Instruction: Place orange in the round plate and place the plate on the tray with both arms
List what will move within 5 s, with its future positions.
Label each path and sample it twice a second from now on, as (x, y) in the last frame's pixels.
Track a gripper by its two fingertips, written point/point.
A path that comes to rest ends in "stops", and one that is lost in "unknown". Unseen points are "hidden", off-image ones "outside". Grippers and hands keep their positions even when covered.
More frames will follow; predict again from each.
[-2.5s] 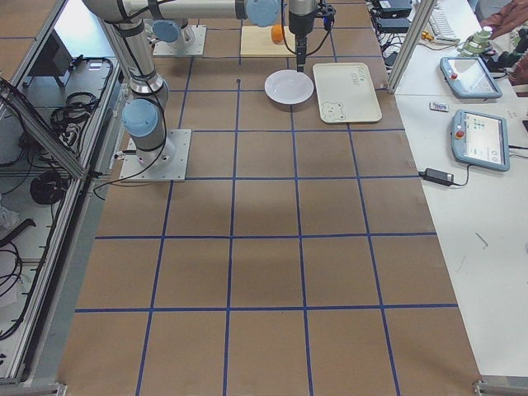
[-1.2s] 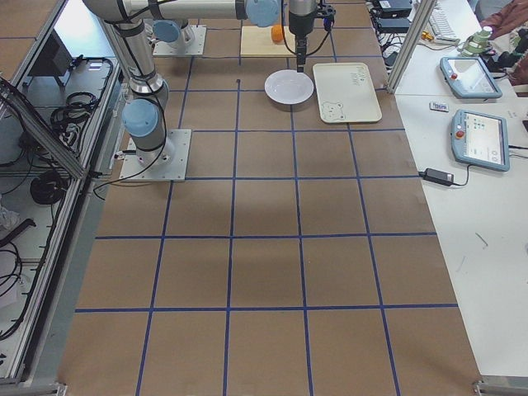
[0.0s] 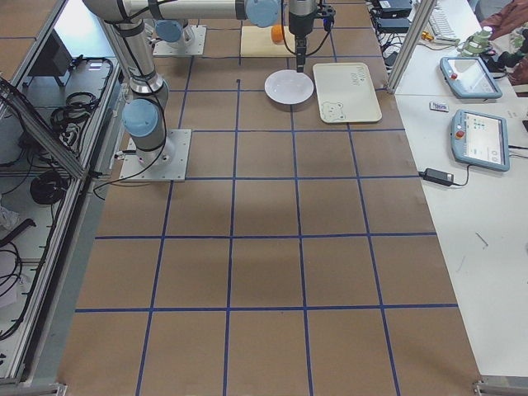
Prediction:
orange: (279, 34) (279, 34) (279, 34) (279, 34) (283, 33) (288, 34) (289, 58) (290, 70) (291, 83) (291, 91) (291, 91)
robot's left gripper: outside (278, 3)/(285, 14) (280, 15)/(282, 27) (278, 24)/(279, 37) (279, 28)/(279, 38) (288, 31)/(288, 41) (287, 56)/(290, 65) (286, 75)/(290, 82) (289, 67)/(295, 76) (291, 25)/(296, 34) outside/(283, 1)
robot's right gripper: (300, 56)/(300, 72) (300, 56)/(300, 72) (300, 56)/(300, 72) (300, 56)/(300, 72) (300, 56)/(300, 72) (300, 56)/(300, 72) (301, 53)/(302, 69) (303, 47)/(303, 63) (298, 50)/(298, 66) (308, 59)/(307, 78) (316, 84)/(315, 103)

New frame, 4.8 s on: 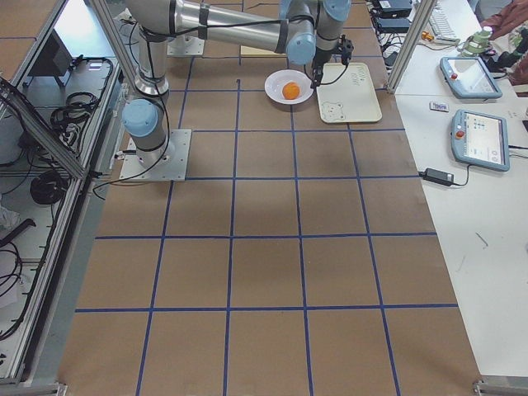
white round plate: (289, 87) (289, 87) (289, 87) (289, 87) (289, 87) (289, 87) (288, 87) (286, 86) (287, 84) (292, 79) (312, 79)
robot's left gripper: (285, 2)/(288, 11) outside outside outside stops
robot's right gripper: (315, 71)/(313, 90) (313, 91)/(310, 109) (302, 94)/(298, 112) (298, 91)/(295, 108) (295, 91)/(293, 103) (293, 93)/(290, 105) (292, 90)/(288, 108) (289, 96)/(287, 104) (290, 95)/(290, 97) (295, 92)/(295, 93) (318, 86)/(317, 87)

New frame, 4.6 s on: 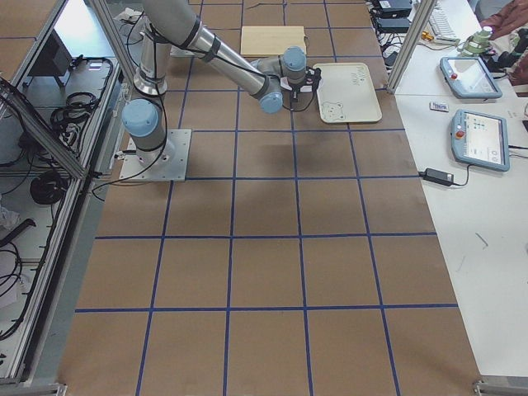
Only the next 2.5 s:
white round plate: (293, 78) (318, 79) (338, 80) (342, 85) (346, 88) (348, 89)
robot's right gripper: (297, 91)/(297, 92) (325, 86)/(325, 87) (347, 91)/(346, 93) (349, 97)/(348, 98) (354, 97)/(352, 108) (349, 103)/(348, 121)

